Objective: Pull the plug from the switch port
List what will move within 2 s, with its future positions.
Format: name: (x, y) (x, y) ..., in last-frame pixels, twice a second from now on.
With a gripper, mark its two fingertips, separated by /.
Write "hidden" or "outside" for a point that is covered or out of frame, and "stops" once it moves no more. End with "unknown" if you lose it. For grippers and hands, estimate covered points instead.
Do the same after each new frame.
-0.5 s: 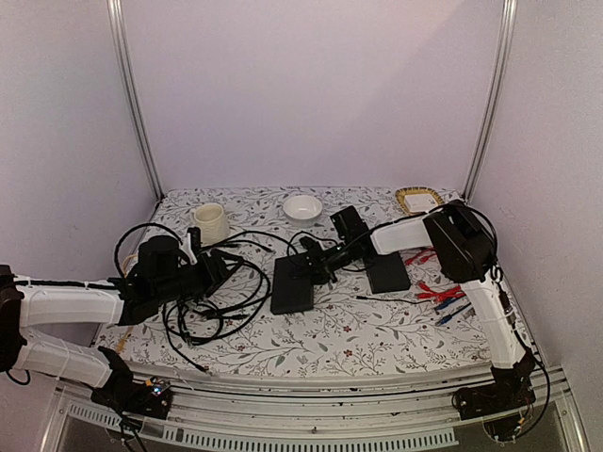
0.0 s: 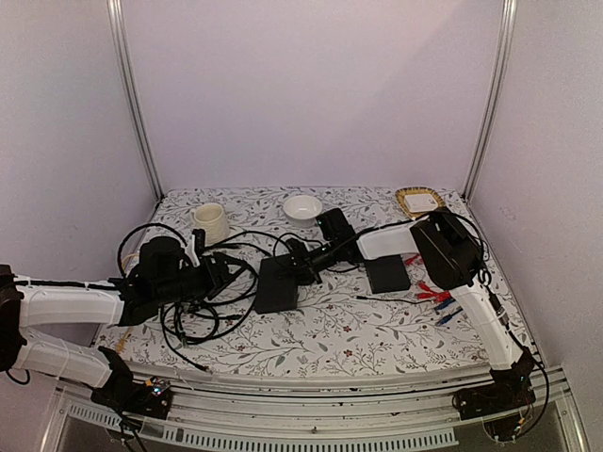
robot's left gripper: (235, 277)/(248, 266) (233, 279)/(245, 267) (229, 274)/(241, 261) (223, 272)/(235, 259) (196, 244)/(212, 232)
robot's right gripper: (276, 279)/(280, 284) (275, 277)/(283, 287) (270, 262)/(291, 281) (283, 260)/(310, 273) (325, 258)/(360, 259)

